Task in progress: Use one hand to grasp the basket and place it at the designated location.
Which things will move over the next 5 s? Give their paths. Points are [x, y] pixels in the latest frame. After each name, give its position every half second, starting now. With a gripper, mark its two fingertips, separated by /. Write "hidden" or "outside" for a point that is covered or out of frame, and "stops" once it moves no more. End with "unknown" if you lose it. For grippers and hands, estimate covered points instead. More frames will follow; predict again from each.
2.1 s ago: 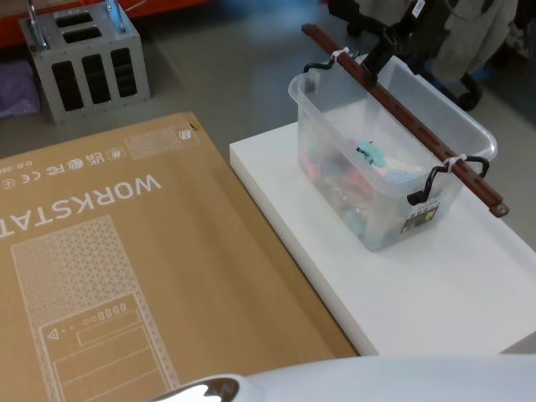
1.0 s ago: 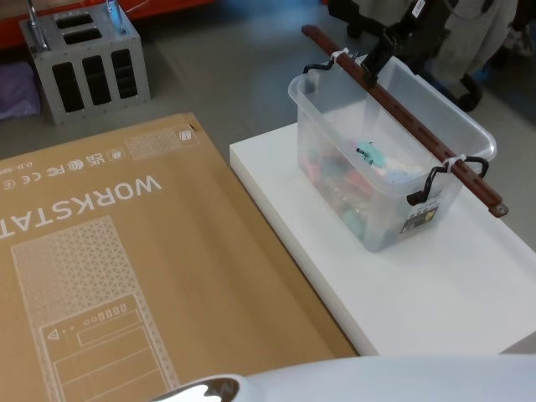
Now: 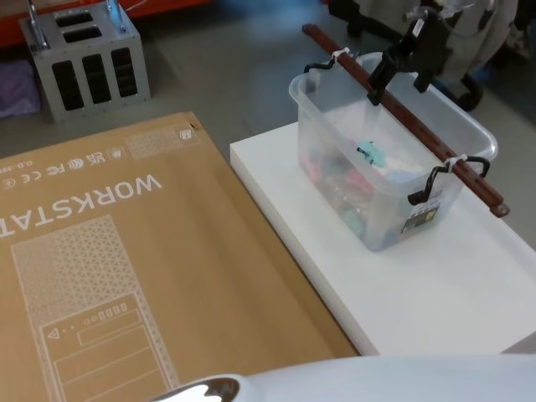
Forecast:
clear plastic basket with brown handle: [390, 147] [390, 147] [390, 147] [390, 147] [390, 147] [393, 153] [395, 155] [396, 154] [396, 153] [396, 151] [388, 134]
black two-finger gripper: [374, 103]/[420, 90] [370, 112]/[416, 100] [360, 119]/[405, 106] [355, 130]/[397, 116] [358, 142]/[399, 128] [363, 149]/[403, 135] [369, 151]/[403, 139] [377, 147]/[400, 139] [384, 142]/[397, 138] [390, 136]/[394, 136] [381, 116]/[386, 115]

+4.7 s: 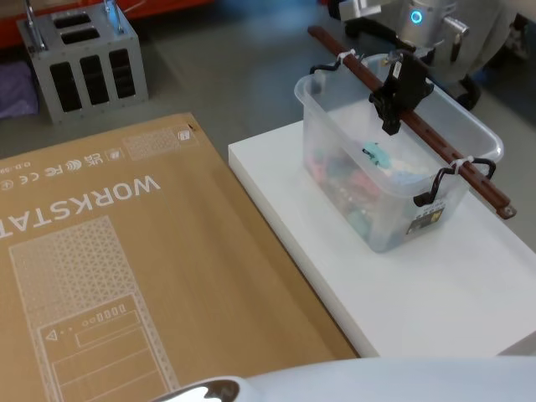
clear plastic basket with brown handle: [397, 149] [383, 123] [374, 116] [354, 121] [334, 126] [315, 131] [285, 143] [257, 157] [242, 177] [220, 205] [202, 230]
black two-finger gripper: [389, 132]/[394, 132] [376, 105]/[381, 104] [368, 96]/[373, 95] [350, 101]/[354, 99] [332, 106]/[336, 102] [315, 111]/[317, 106] [287, 125]/[288, 120] [260, 140]/[261, 135] [244, 160]/[243, 155] [215, 194]/[214, 189] [200, 215]/[198, 209]

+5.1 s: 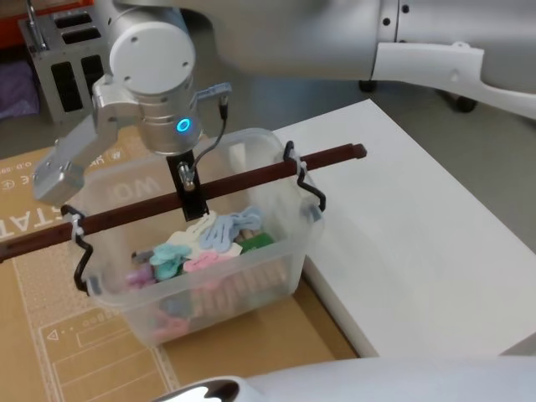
clear plastic basket with brown handle: [198, 235] [184, 250] [172, 265] [171, 278] [171, 282] [172, 283] [172, 281] [171, 278] stops
black two-finger gripper: [197, 219]/[195, 214] [184, 234]/[182, 229] [174, 249]/[172, 244] [171, 264]/[169, 259] [171, 273]/[169, 267] [174, 281]/[169, 265] [180, 288]/[170, 255] [184, 284]/[173, 240] [185, 271]/[176, 226] [182, 250]/[174, 208] [179, 230]/[173, 190]

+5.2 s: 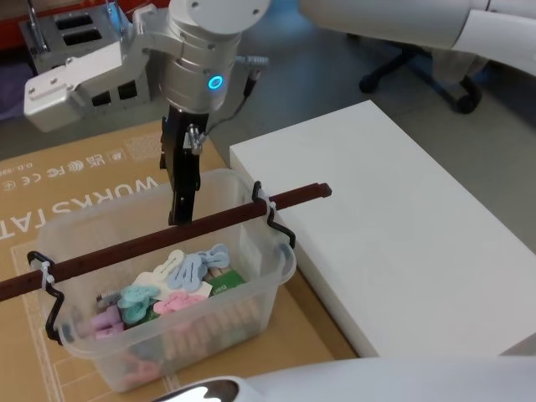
clear plastic basket with brown handle: [168, 278] [168, 278] [168, 278] [168, 278] [168, 278] [168, 278] [168, 278] [168, 278] [168, 277] [168, 269] [169, 265]
black two-finger gripper: [178, 224]/[173, 184] [178, 224]/[173, 184] [179, 240]/[172, 198] [178, 257]/[169, 213] [175, 267]/[167, 223] [172, 260]/[166, 217] [178, 275]/[170, 229] [184, 297]/[172, 247] [184, 304]/[170, 253] [181, 294]/[168, 246] [179, 283]/[170, 241]

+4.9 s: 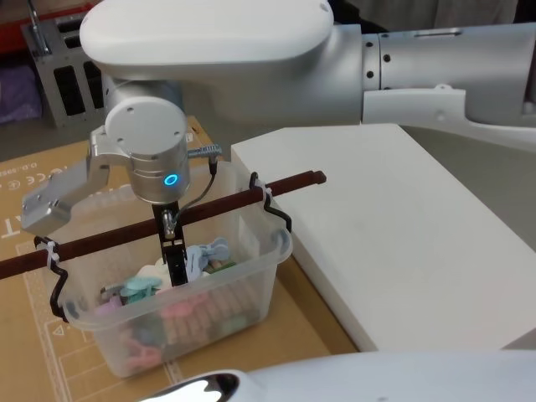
clear plastic basket with brown handle: [168, 265] [170, 267] [171, 261] [172, 248] [175, 235] [185, 214] [195, 193] [215, 174] [260, 143] [307, 112] [338, 113]
black two-finger gripper: [179, 286]/[168, 240] [180, 274]/[174, 246] [183, 258]/[179, 241] [185, 239]/[184, 229] [190, 220]/[190, 215] [200, 198]/[201, 193] [210, 176]/[211, 171] [229, 156]/[231, 151] [270, 130]/[274, 126] [312, 104]/[317, 101] [339, 98]/[344, 95]

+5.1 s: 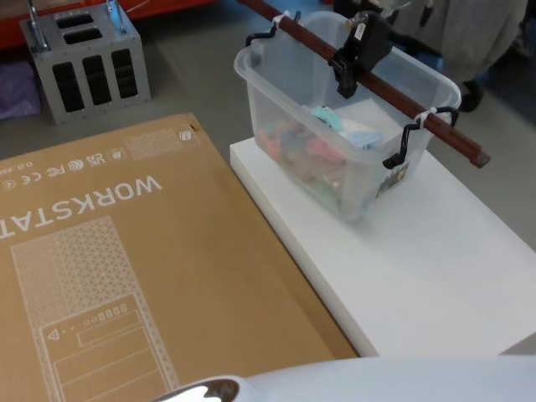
clear plastic basket with brown handle: [344, 113] [370, 128] [381, 135] [389, 140] stops
black two-finger gripper: [344, 96]/[349, 94] [367, 110]/[372, 107] [378, 117]/[383, 115] [385, 124]/[390, 123] [388, 130]/[393, 129] [381, 136]/[392, 133] [372, 136]/[394, 130] [366, 128]/[396, 120] [361, 120]/[398, 110] [361, 106]/[403, 95] [368, 83]/[411, 75]

